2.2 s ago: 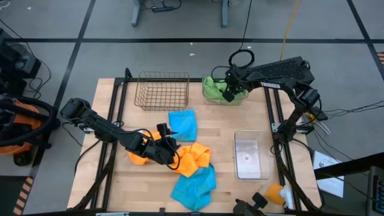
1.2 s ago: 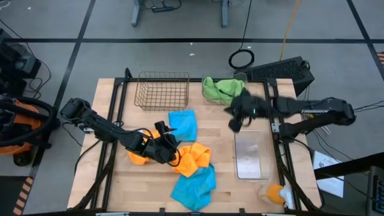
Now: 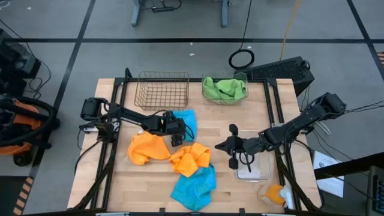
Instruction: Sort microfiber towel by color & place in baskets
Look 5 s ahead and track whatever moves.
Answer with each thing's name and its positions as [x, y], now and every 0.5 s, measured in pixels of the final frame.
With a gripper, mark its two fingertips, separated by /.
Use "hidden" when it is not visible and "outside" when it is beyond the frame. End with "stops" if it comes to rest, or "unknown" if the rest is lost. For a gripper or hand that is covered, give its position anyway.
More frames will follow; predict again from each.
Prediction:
small blue towel: [182, 125] [185, 126] [189, 129] [194, 133] [197, 135] [197, 136] [196, 139] [197, 139] stops
robot's left gripper: [178, 123]/[180, 133] [178, 128]/[179, 135] [184, 133]/[185, 134] [190, 132]/[190, 133] [194, 137]/[194, 137] [196, 137]/[196, 137] [196, 141]/[196, 142] [192, 140]/[194, 148] [195, 134]/[197, 148] [197, 136]/[198, 146] [197, 141]/[197, 142]
robot's right gripper: [215, 148]/[215, 147] [213, 149]/[213, 148] [212, 148]/[212, 147] [202, 145]/[203, 138] [199, 143]/[203, 131] [198, 143]/[201, 132] [199, 142]/[199, 140] [202, 141]/[202, 140] stops

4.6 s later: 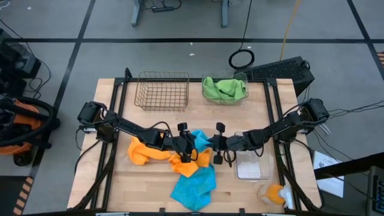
small blue towel: [199, 141] [199, 141] [190, 131] [177, 108] [166, 90] [168, 93] [170, 95] [172, 98] [171, 101] stops
robot's left gripper: [197, 137]/[198, 145] [196, 140]/[197, 142] [184, 128]/[184, 129] [161, 99]/[162, 100] [160, 88]/[160, 90] [162, 89]/[163, 91] [166, 92]/[167, 94] [162, 94]/[166, 101] [158, 92]/[163, 100] [166, 127]/[167, 136] [173, 157]/[171, 168]
robot's right gripper: [202, 143]/[202, 142] [202, 144]/[202, 141] [201, 146]/[202, 138] [201, 146]/[202, 138] [201, 146]/[202, 138] [201, 146]/[202, 138] [201, 146]/[202, 138] [202, 146]/[203, 138] [202, 146]/[203, 138] [202, 146]/[203, 139] [200, 164]/[199, 155]

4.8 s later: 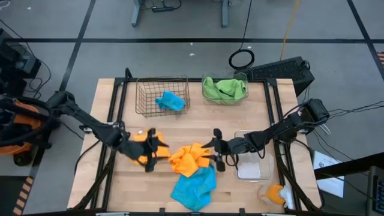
large blue towel: [195, 187] [195, 187] [195, 187] [194, 188] [192, 188] [194, 185] [194, 176] [195, 168] [195, 161] [195, 158] [193, 156]
robot's left gripper: [169, 147]/[169, 158] [176, 163]/[175, 173] [180, 166]/[179, 176] [181, 162]/[180, 173] [182, 160]/[182, 170] [183, 159]/[183, 170] [186, 160]/[185, 171] [190, 157]/[190, 168] [191, 158]/[190, 169] [188, 155]/[187, 167] [187, 158]/[186, 170]
robot's right gripper: [201, 156]/[201, 148] [203, 171]/[202, 162] [208, 187]/[207, 177] [205, 191]/[204, 179] [203, 184]/[202, 180] [206, 182]/[205, 182] [205, 170]/[205, 170] [204, 157]/[204, 157] [204, 156]/[204, 155] stops

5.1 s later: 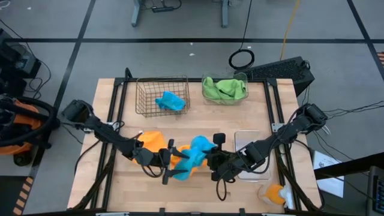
large blue towel: [193, 156] [193, 152] [194, 149] [197, 147] [199, 146] [196, 145] [193, 146] [192, 149] [192, 154] [191, 161] [190, 163]
robot's left gripper: [190, 158]/[188, 171] [191, 141]/[195, 158] [194, 149]/[194, 152] [195, 148]/[195, 150] [194, 144]/[195, 145] [194, 143]/[195, 144] [195, 147]/[195, 148] [193, 147]/[194, 155] [182, 147]/[187, 165] [187, 162]/[185, 183] [189, 160]/[187, 180]
robot's right gripper: [202, 152]/[202, 152] [200, 151]/[200, 150] [199, 154]/[199, 152] [201, 160]/[202, 152] [207, 158]/[213, 143] [195, 154]/[203, 140] [192, 150]/[196, 141] [194, 150]/[195, 149] [197, 160]/[198, 159] [194, 169]/[193, 168] [190, 161]/[190, 160]

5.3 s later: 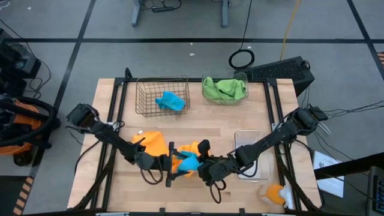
large blue towel: [190, 162] [188, 163] [181, 141] [174, 120] [169, 108] [164, 102] [159, 95] [156, 95] [155, 100] stops
robot's left gripper: [191, 159]/[190, 173] [192, 162]/[191, 163] [189, 146]/[189, 147] [176, 120]/[176, 121] [169, 103]/[169, 103] [159, 92]/[160, 93] [156, 88]/[158, 91] [155, 86]/[161, 92] [150, 90]/[157, 96] [155, 88]/[161, 96] [167, 122]/[169, 132]
robot's right gripper: [190, 161]/[190, 160] [191, 163]/[190, 161] [194, 155]/[196, 146] [208, 149]/[210, 140] [206, 150]/[208, 141] stops

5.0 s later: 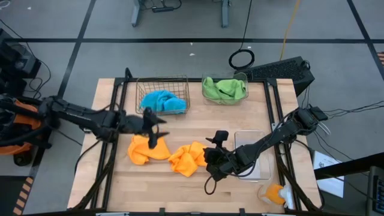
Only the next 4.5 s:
crumpled orange towel: [189, 158] [189, 158] [190, 157] [192, 155] stops
robot's left gripper: [167, 122]/[169, 132] [172, 143]/[172, 155] [178, 155]/[179, 166] [180, 154]/[182, 164] [183, 156]/[183, 158] [184, 154]/[184, 155] [184, 151]/[184, 152] [183, 147]/[184, 148] [184, 143]/[184, 144] [187, 143]/[187, 144]
robot's right gripper: [204, 148]/[206, 138] [204, 148]/[206, 139] [203, 148]/[206, 138] [202, 148]/[205, 138] [201, 155]/[203, 145] [197, 159]/[200, 149] [198, 160]/[201, 147] [201, 162]/[203, 152] [197, 164]/[196, 158] [201, 167]/[199, 158]

